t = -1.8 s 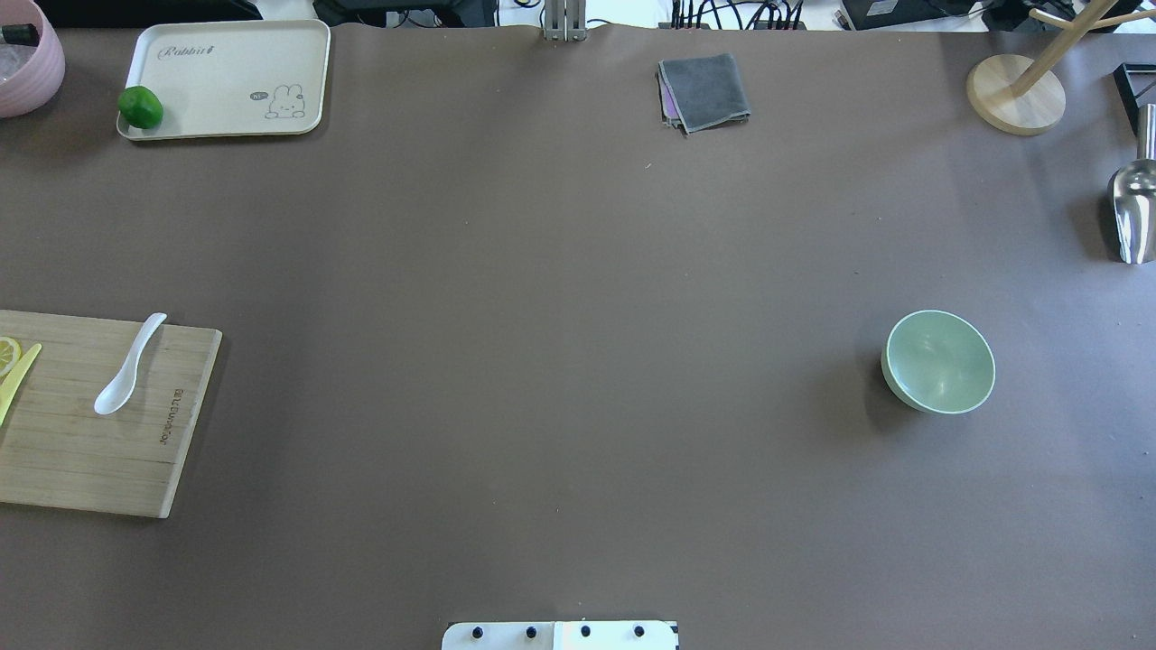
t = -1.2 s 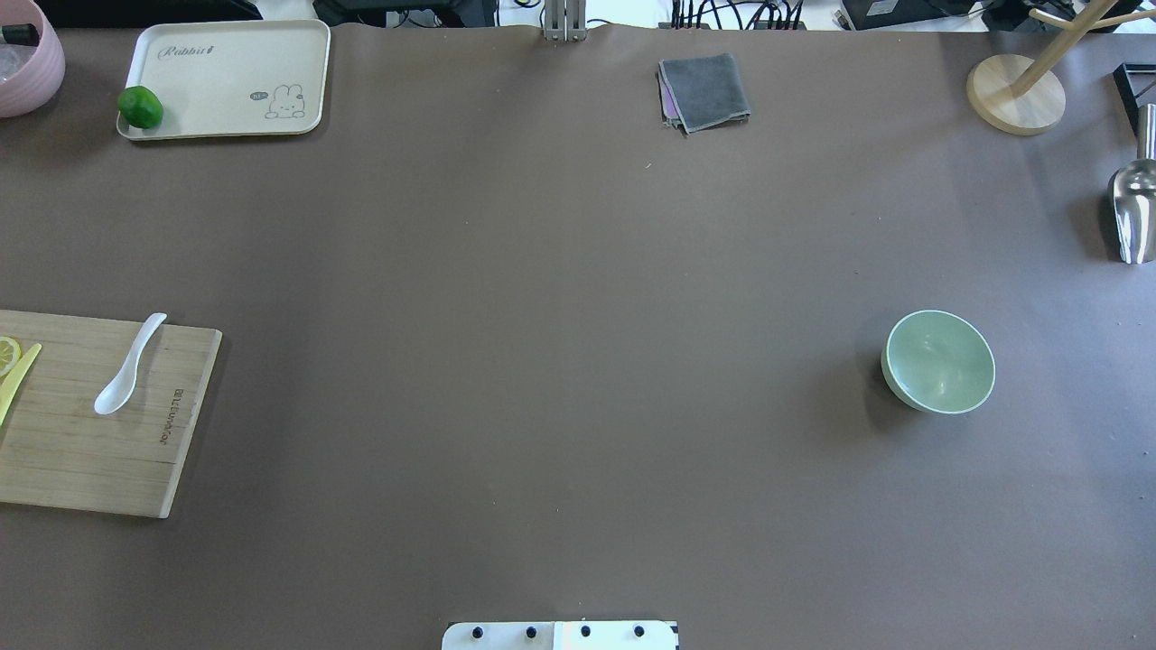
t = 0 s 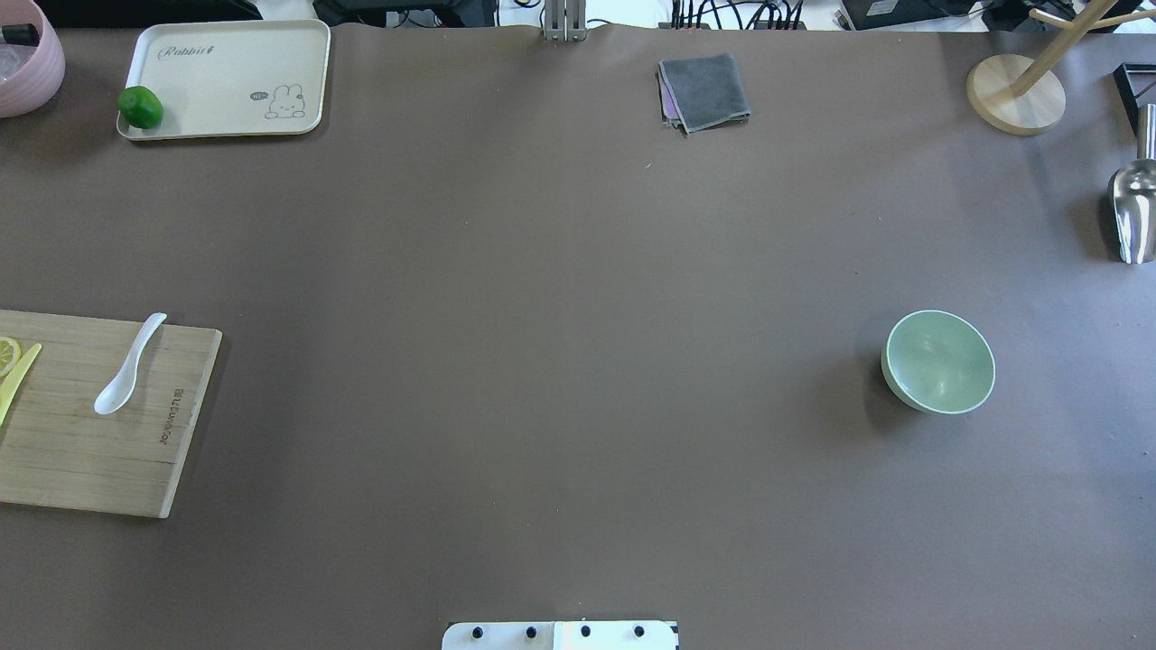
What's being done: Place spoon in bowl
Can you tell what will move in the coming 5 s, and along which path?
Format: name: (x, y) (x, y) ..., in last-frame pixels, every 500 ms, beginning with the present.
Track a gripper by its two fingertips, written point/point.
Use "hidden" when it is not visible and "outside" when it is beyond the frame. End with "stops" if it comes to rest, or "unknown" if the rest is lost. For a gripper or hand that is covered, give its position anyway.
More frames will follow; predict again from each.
robot's left gripper: outside outside outside outside outside outside outside outside outside/(1, 201) stops
robot's right gripper: outside outside outside outside outside outside (1098, 198)/outside (1002, 214)/(1062, 198) (966, 293)/(1021, 280) (971, 334)/(1025, 324) (953, 354)/(1006, 345)

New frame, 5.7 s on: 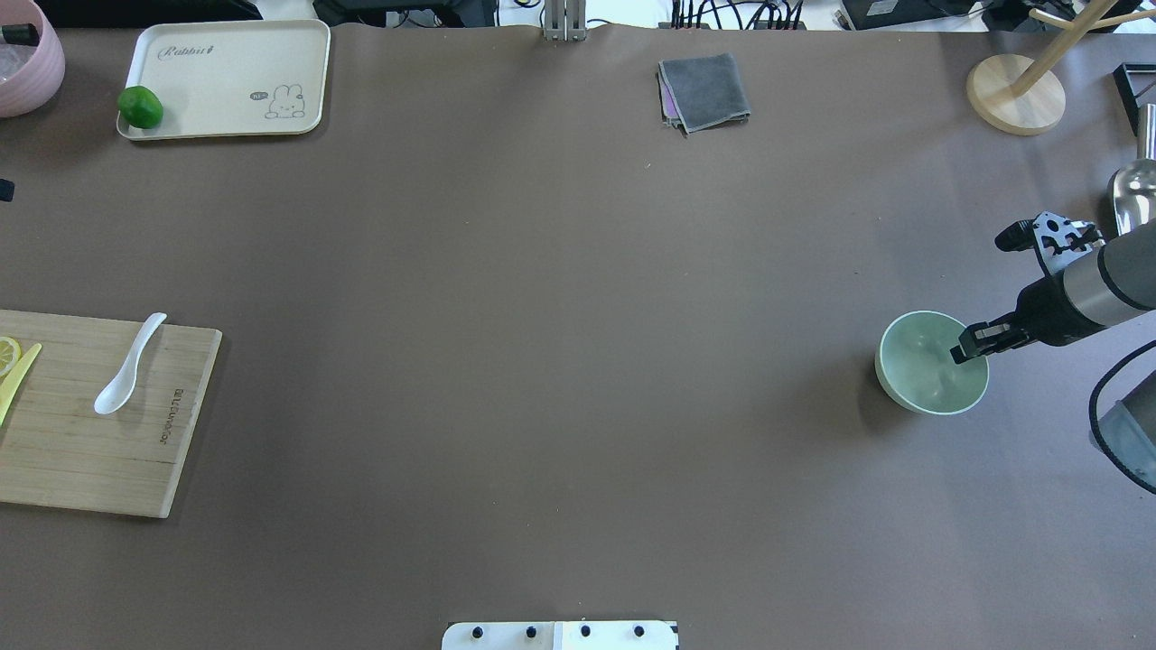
light green bowl: (932, 363) (816, 344) (699, 325) (582, 306) (557, 319) (536, 334) stops
robot's left gripper: outside/(10, 193) outside/(12, 190) outside/(11, 194) outside/(14, 194) outside/(15, 193) outside/(19, 189) outside/(33, 180) (64, 209)/(122, 211) (102, 275)/(162, 283) (113, 314)/(169, 324) (124, 330)/(175, 341)
robot's right gripper: (951, 357)/(969, 354) (919, 330)/(922, 330) (756, 290)/(759, 291) (628, 309)/(631, 309) (594, 327)/(597, 327) (582, 338)/(589, 338) (563, 326)/(606, 328) (569, 274)/(637, 282) (627, 226)/(694, 235) (650, 218)/(716, 229) (653, 218)/(719, 228)

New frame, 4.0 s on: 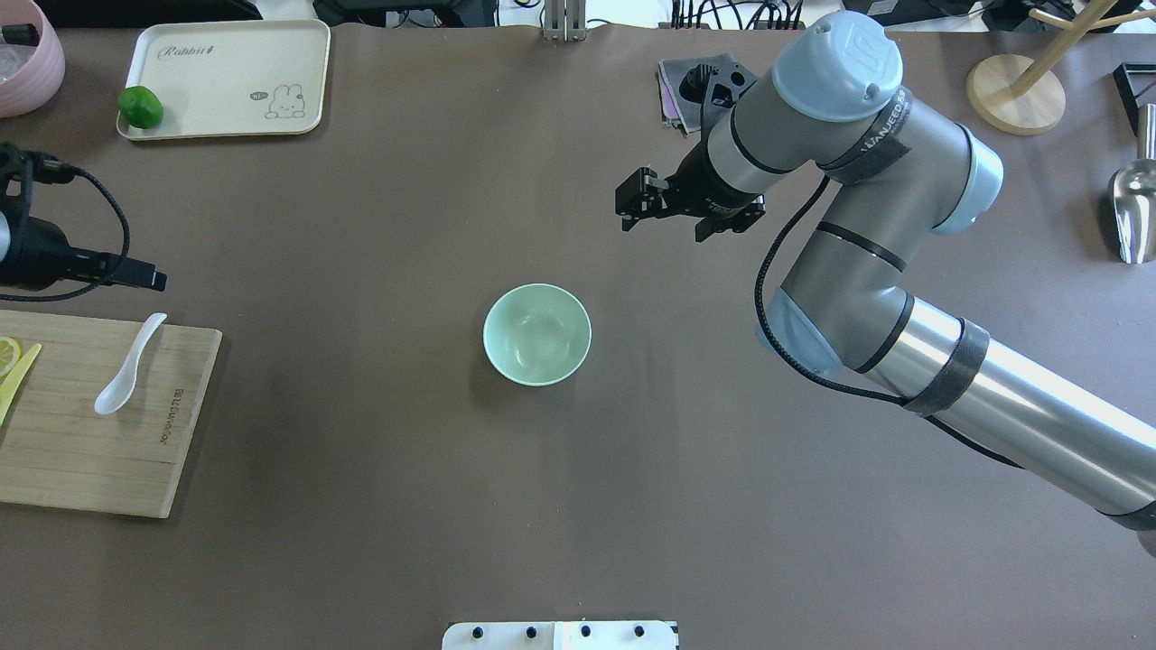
white soup spoon: (126, 368) (126, 368) (126, 368) (126, 368) (128, 368) (129, 368) (130, 368) (135, 367) (201, 332) (318, 269) (428, 248)
robot's left gripper: (102, 276)/(162, 283) (114, 314)/(169, 325) (124, 330)/(175, 341) (123, 336)/(168, 346) (129, 340)/(168, 348) (128, 343)/(163, 350) (134, 346)/(159, 351) (141, 348)/(152, 350) (174, 338)/(184, 340) (320, 252)/(330, 251) (448, 221)/(458, 219)
robot's right gripper: (627, 225)/(694, 235) (650, 218)/(716, 228) (653, 218)/(719, 228) (652, 218)/(718, 228) (651, 217)/(717, 228) (651, 216)/(717, 227) (650, 216)/(716, 227) (650, 216)/(717, 227) (651, 215)/(717, 226) (666, 208)/(731, 219) (774, 225)/(836, 220)

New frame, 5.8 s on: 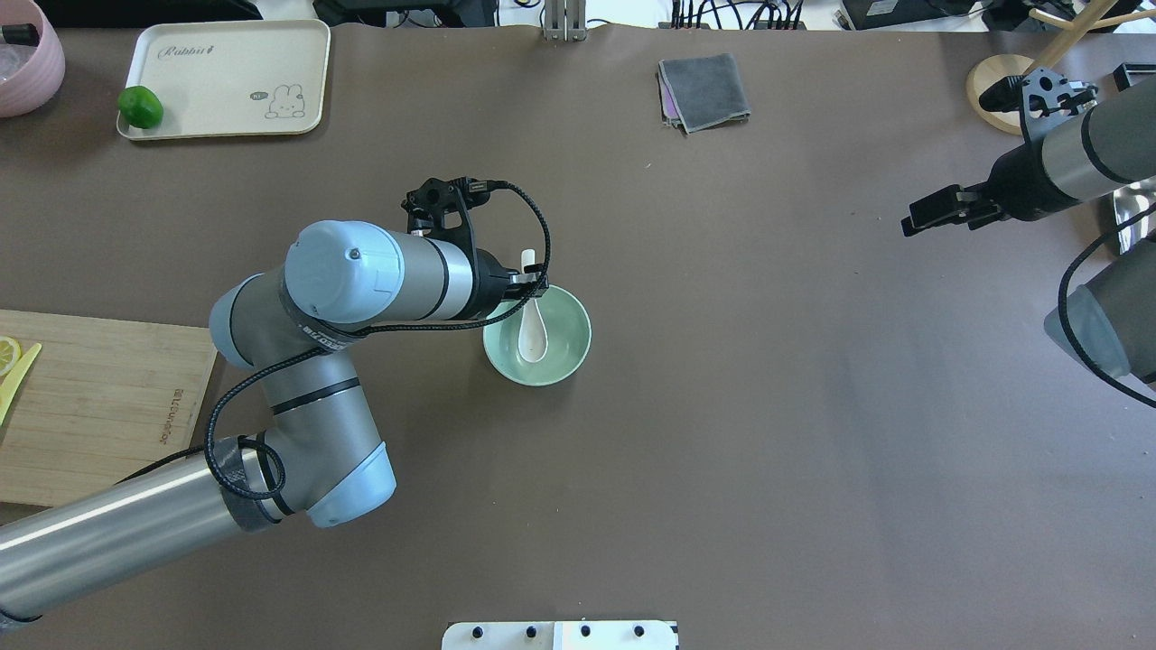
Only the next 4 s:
robot's left gripper: (527, 290)/(538, 288) (529, 307)/(541, 305) (462, 269)/(518, 263) (351, 208)/(418, 215) (112, 130)/(186, 155) outside outside outside outside
robot's right gripper: (905, 229)/(965, 222) (931, 223)/(991, 219) (961, 221)/(1021, 220) (1015, 228)/(1075, 233) (1094, 238)/outside outside outside outside outside

